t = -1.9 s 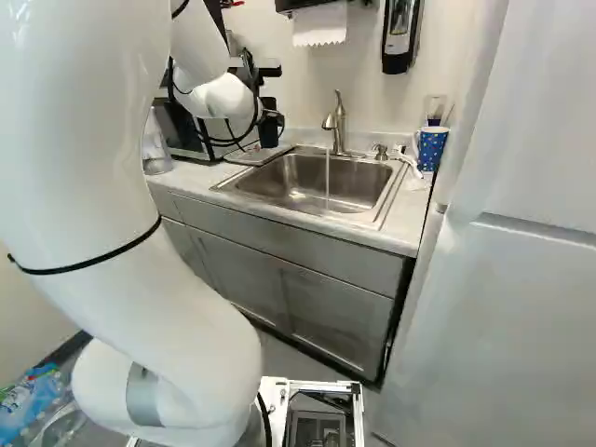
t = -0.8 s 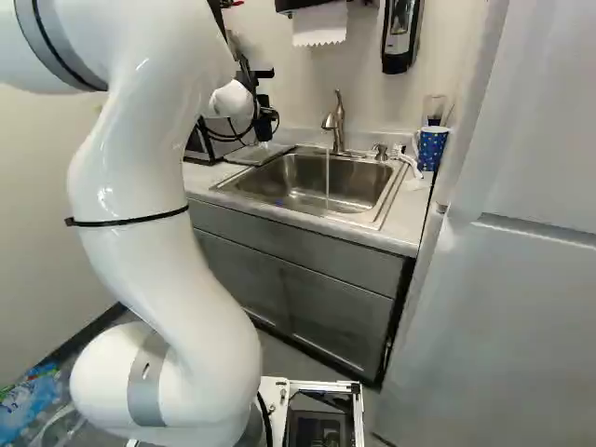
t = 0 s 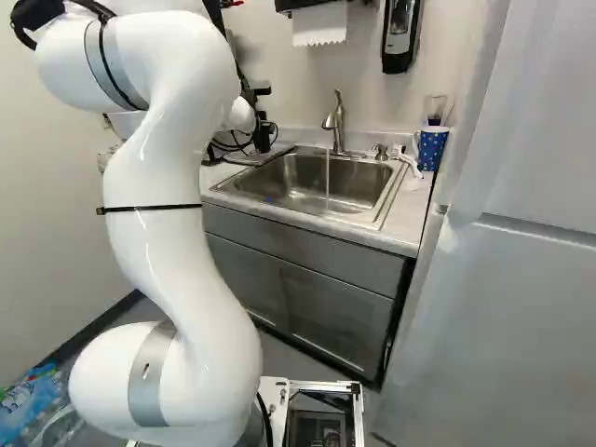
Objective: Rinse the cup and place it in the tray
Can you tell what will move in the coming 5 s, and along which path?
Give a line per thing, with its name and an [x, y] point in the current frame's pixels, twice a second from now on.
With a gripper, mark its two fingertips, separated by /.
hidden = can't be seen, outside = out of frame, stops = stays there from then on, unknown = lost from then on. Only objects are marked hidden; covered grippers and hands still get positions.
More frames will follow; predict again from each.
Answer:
black gripper with orange tips: [250, 126]/[269, 128] [250, 127]/[269, 129] [250, 129]/[270, 131] [251, 130]/[271, 132] [251, 130]/[271, 132] [251, 132]/[271, 134] [249, 132]/[274, 134] [248, 130]/[277, 132] [246, 127]/[280, 130] [244, 119]/[278, 122] [242, 110]/[277, 113]

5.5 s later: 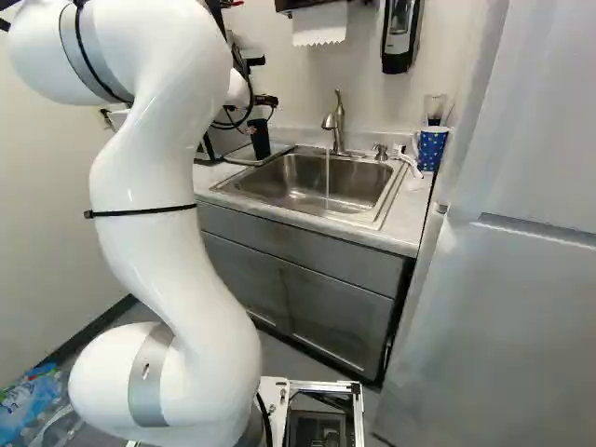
black gripper with orange tips: [240, 101]/[277, 103] [241, 91]/[277, 93] [246, 82]/[283, 83] [257, 79]/[295, 80] [268, 77]/[306, 77] [278, 75]/[318, 74] [288, 76]/[327, 74] [297, 77]/[336, 74] [303, 79]/[341, 76] [303, 82]/[340, 80] [303, 86]/[340, 83]

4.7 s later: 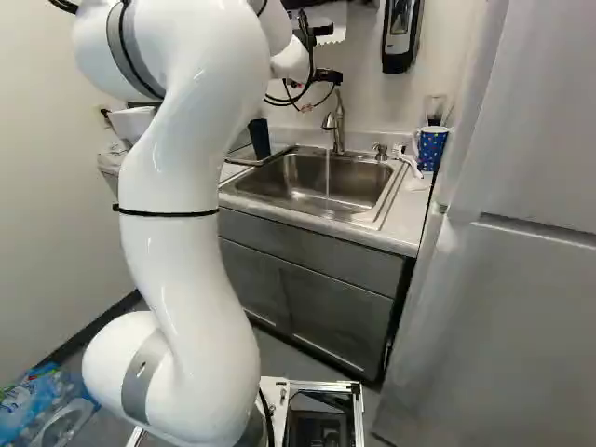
black gripper with orange tips: [303, 84]/[340, 81] [304, 87]/[340, 84] [303, 88]/[340, 87] [302, 91]/[338, 90] [299, 93]/[335, 93] [299, 94]/[334, 94] [297, 91]/[334, 90] [295, 84]/[333, 81] [295, 85]/[334, 82] [298, 94]/[338, 91] [303, 105]/[343, 102]

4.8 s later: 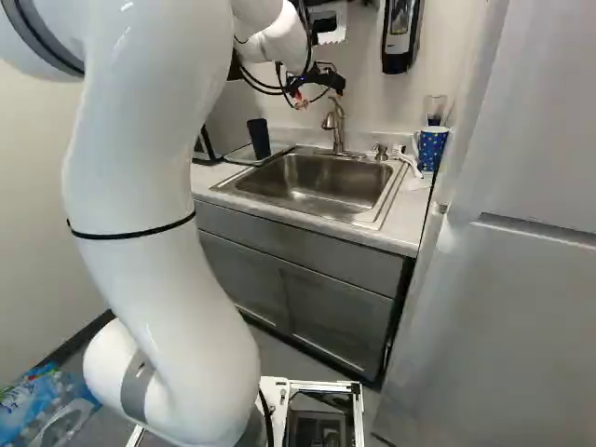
dark blue plastic cup: [259, 139] [259, 139] [259, 139] [259, 139] [259, 139] [259, 139] [259, 139] [262, 138] [266, 138] [278, 136] [292, 132]
metal faucet handle: [336, 104] [336, 104] [336, 104] [336, 104] [336, 104] [336, 104] [336, 104] [340, 104] [344, 103] [354, 102] [366, 100]
black gripper with orange tips: [301, 101]/[341, 98] [305, 111]/[347, 109] [307, 123]/[349, 121] [303, 136]/[346, 136] [299, 144]/[344, 145] stops

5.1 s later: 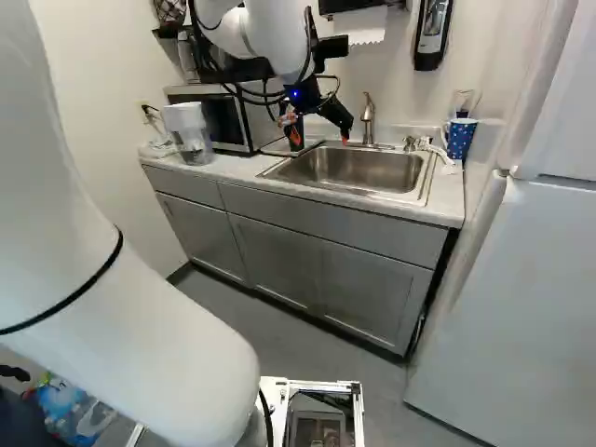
dark blue plastic cup: [294, 131] [308, 129] [322, 127] [332, 124] stops
metal faucet handle: [369, 100] [381, 98] [393, 97] [400, 96] stops
black gripper with orange tips: [298, 144]/[344, 145] [298, 144]/[344, 145] [298, 144]/[344, 145] [298, 144]/[344, 145] [298, 144]/[344, 145] [298, 145]/[343, 146] [296, 148]/[342, 150] [291, 156]/[336, 157] [285, 166]/[329, 167] [278, 178]/[321, 177] [270, 190]/[313, 190]

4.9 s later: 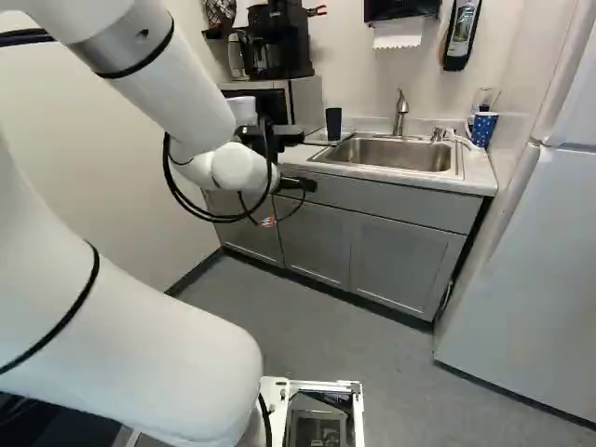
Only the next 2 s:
black gripper with orange tips: [271, 187]/[315, 187] [264, 199]/[307, 199] [259, 205]/[302, 207] [255, 211]/[298, 213] [254, 212]/[297, 214]

